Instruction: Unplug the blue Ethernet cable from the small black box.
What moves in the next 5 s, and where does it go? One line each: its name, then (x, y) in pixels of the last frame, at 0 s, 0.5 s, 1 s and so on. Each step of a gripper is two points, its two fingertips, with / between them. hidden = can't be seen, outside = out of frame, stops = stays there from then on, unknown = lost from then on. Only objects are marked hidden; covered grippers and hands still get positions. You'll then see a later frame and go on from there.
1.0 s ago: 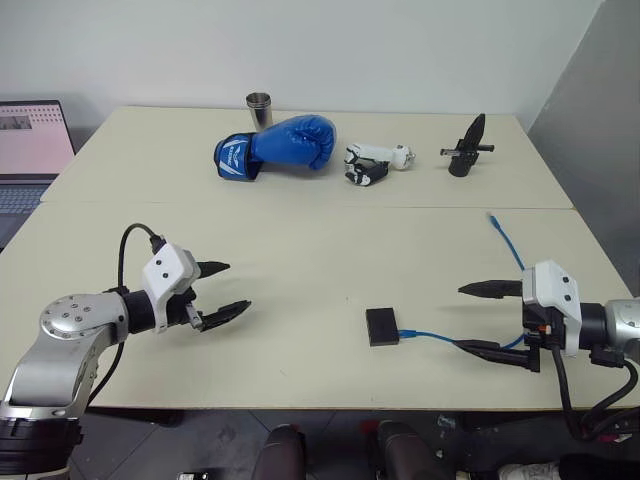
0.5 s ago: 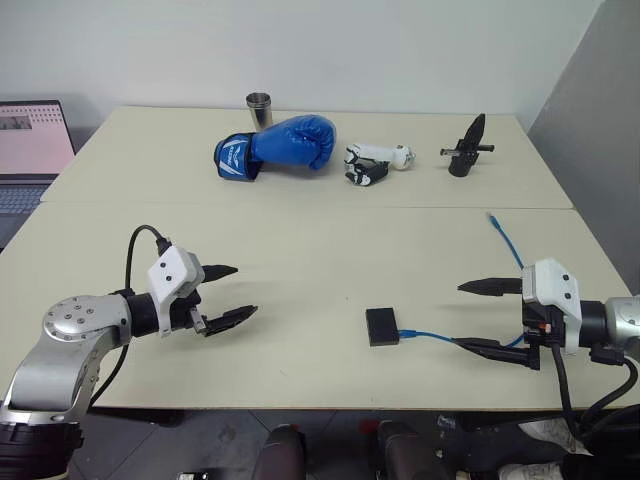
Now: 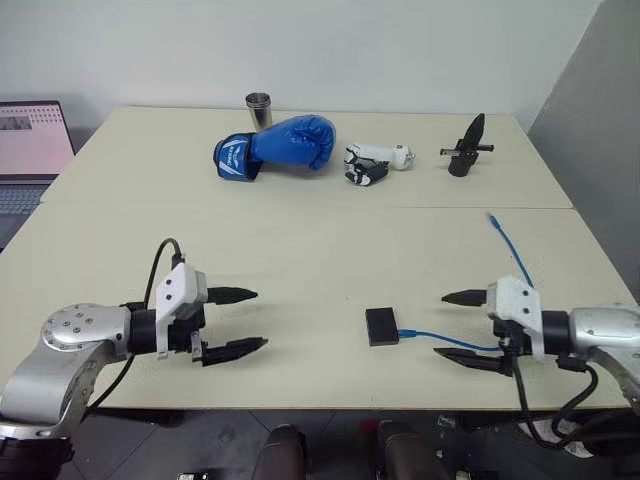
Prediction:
small black box: (382, 327) (382, 327) (382, 325) (377, 301) (357, 273) (337, 261) (320, 252) (318, 260) (316, 269) (314, 278) (316, 283)
blue Ethernet cable: (490, 304) (490, 304) (490, 302) (488, 293) (472, 276) (454, 268) (440, 262) (438, 266) (435, 271) (432, 277) (431, 279)
left gripper: (258, 294)/(268, 341) (283, 318)/(283, 373) (287, 319)/(285, 375) (278, 298)/(286, 341) (286, 273)/(298, 300) (300, 263)/(309, 279) (310, 255)/(319, 261) (313, 263)/(319, 268) (316, 273)/(319, 279) (316, 282)/(317, 288) (318, 285)/(318, 291)
right gripper: (441, 299)/(433, 349) (418, 306)/(409, 350) (411, 312)/(406, 334) (404, 307)/(403, 312) (385, 276)/(385, 283) (367, 259)/(369, 268) (353, 246)/(355, 257) (355, 251)/(355, 267) (357, 256)/(355, 279) (355, 272)/(351, 297) (346, 278)/(340, 297)

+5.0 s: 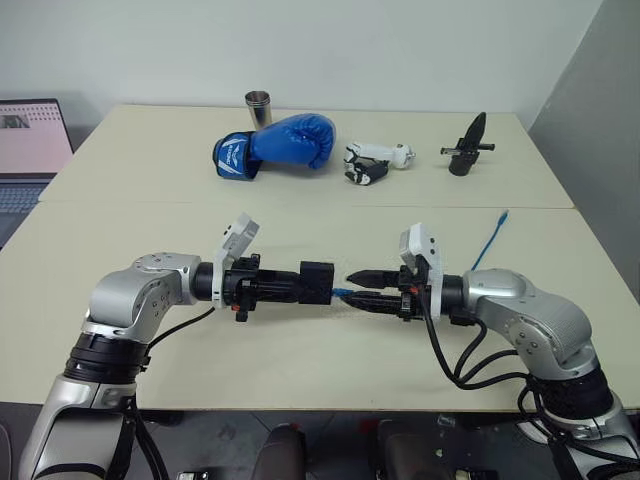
small black box: (316, 283) (316, 284) (307, 270) (308, 269) (309, 269) (310, 269) (298, 265) (298, 264) (296, 248) (255, 218) (236, 231)
blue Ethernet cable: (431, 279) (430, 279) (427, 277) (428, 276) (428, 276) (430, 275) (436, 283) (472, 255) stops
left gripper: (318, 285)/(318, 291) (318, 286)/(318, 292) (308, 272)/(308, 278) (309, 271)/(309, 277) (309, 271)/(309, 277) (310, 271)/(310, 277) (298, 268)/(298, 274) (299, 267)/(299, 273) (296, 251)/(299, 257) (254, 220)/(260, 226) (229, 234)/(245, 239)
right gripper: (346, 278)/(340, 297) (342, 281)/(333, 308) (338, 277)/(328, 300) (329, 268)/(320, 287) (330, 270)/(326, 284) (331, 273)/(329, 280) (357, 282)/(354, 289) (424, 226)/(419, 229) (414, 220)/(389, 242) (364, 227)/(346, 270) (358, 230)/(341, 272)

